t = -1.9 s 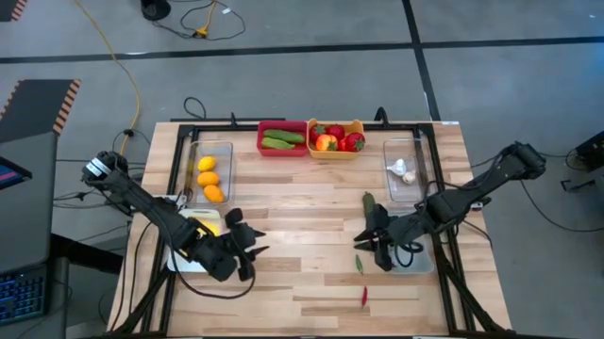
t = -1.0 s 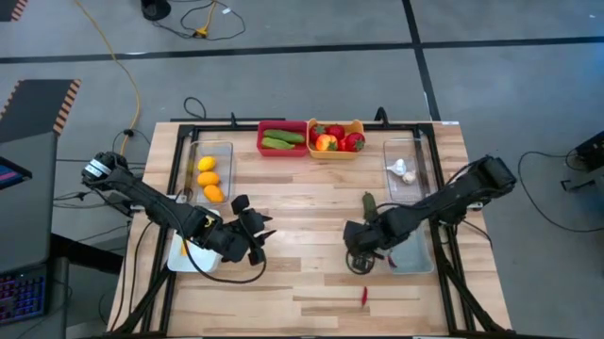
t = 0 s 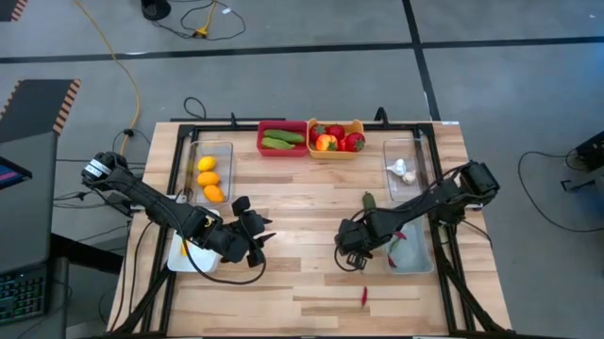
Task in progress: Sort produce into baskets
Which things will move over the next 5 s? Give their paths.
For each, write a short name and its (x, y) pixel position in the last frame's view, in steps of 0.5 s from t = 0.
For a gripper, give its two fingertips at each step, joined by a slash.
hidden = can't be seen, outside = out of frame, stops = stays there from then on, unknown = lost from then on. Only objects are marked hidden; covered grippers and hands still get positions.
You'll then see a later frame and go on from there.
robot's right gripper: (358, 246)/(361, 240) (357, 246)/(359, 240) (358, 247)/(360, 241) (358, 246)/(360, 242) (357, 253)/(358, 249) (364, 254)/(364, 250) (389, 248)/(389, 243) (406, 253)/(406, 248) (410, 257)/(410, 252) (408, 260)/(410, 245) (395, 274)/(401, 260)

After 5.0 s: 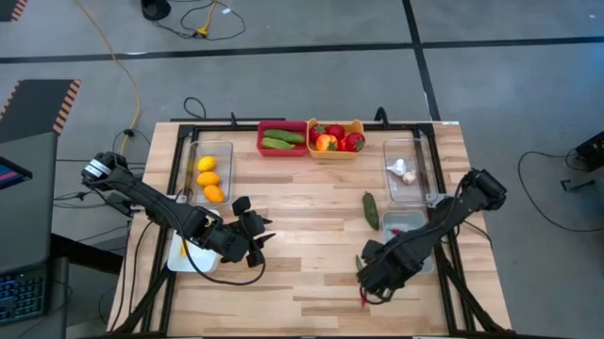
slender red chili pepper: (364, 296) hidden hidden (364, 296) hidden hidden (365, 279) (383, 251) hidden hidden hidden
robot's left gripper: (272, 223)/(275, 233) (272, 223)/(275, 233) (272, 223)/(275, 233) (272, 223)/(275, 233) (272, 223)/(275, 233) (272, 223)/(275, 233) (273, 213)/(276, 224) (258, 193)/(261, 203) (244, 194)/(246, 203) (233, 190)/(234, 199) (230, 182)/(233, 191)
robot's right gripper: (393, 276)/(400, 262) (374, 295)/(388, 290) (366, 293)/(379, 291) (357, 306)/(369, 304) (360, 301)/(369, 299) (363, 301)/(366, 300) (363, 290)/(366, 289) (392, 253)/(394, 251) (409, 242)/(411, 240) (410, 240)/(412, 237) (406, 236)/(409, 232)

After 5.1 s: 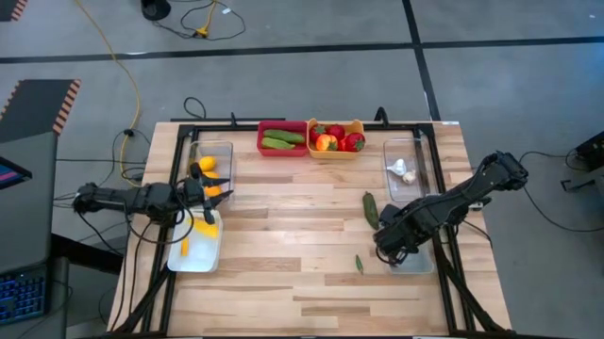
robot's right gripper: (406, 236)/(409, 232) (403, 238)/(411, 228) (389, 241)/(396, 233) (352, 257)/(360, 250) (351, 268)/(358, 261) (357, 266)/(365, 258) (358, 268)/(365, 260) (359, 269)/(362, 266) (362, 269)/(364, 266) (381, 251)/(383, 248) (405, 237)/(407, 234)

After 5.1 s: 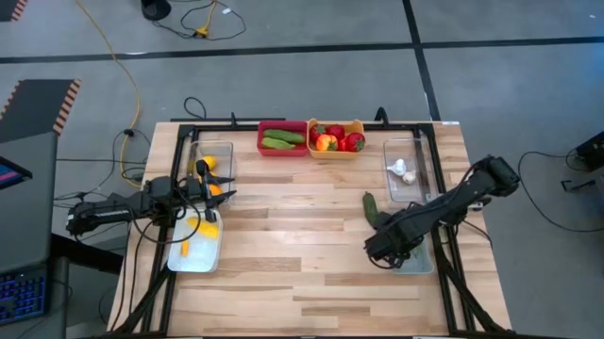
robot's right gripper: (406, 237)/(407, 234) (404, 242)/(410, 230) (394, 249)/(402, 238) (351, 228)/(360, 220) (338, 219)/(348, 213) (345, 208)/(356, 202) (355, 213)/(371, 201) (362, 216)/(373, 197) (366, 214)/(377, 196) (363, 214)/(374, 197) (359, 216)/(368, 203)

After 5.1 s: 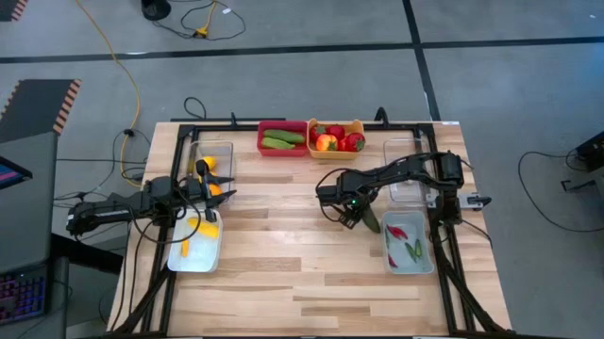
green chili pepper: (387, 239) hidden hidden hidden hidden hidden (403, 238) stops
dark green cucumber: (368, 216) (374, 223) (379, 231) (385, 238) (399, 251) (407, 258) stops
red chili pepper: (399, 232) (400, 232) (401, 232) (402, 233) hidden hidden hidden hidden hidden (415, 233) (415, 233)
robot's right gripper: (359, 216)/(368, 204) (358, 215)/(365, 206) (362, 216)/(369, 209) (375, 227)/(383, 221) (400, 239)/(408, 231) (393, 240)/(405, 227) (372, 204)/(382, 190) (355, 185)/(357, 180) (356, 183)/(357, 182) (362, 182)/(362, 181) (368, 183)/(368, 182)

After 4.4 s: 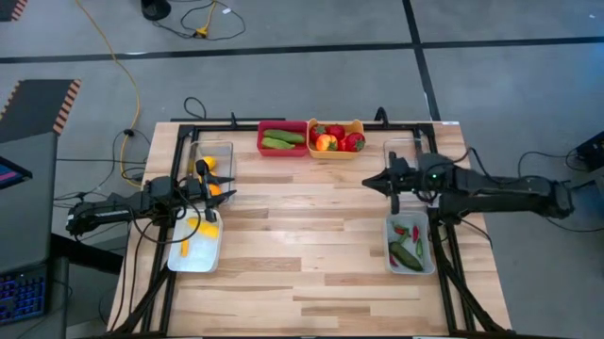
robot's right gripper: (361, 183)/(361, 182) (366, 183)/(366, 182) (372, 186)/(372, 185) (369, 183)/(369, 181) (369, 183)/(370, 181) (377, 187)/(377, 185) stops

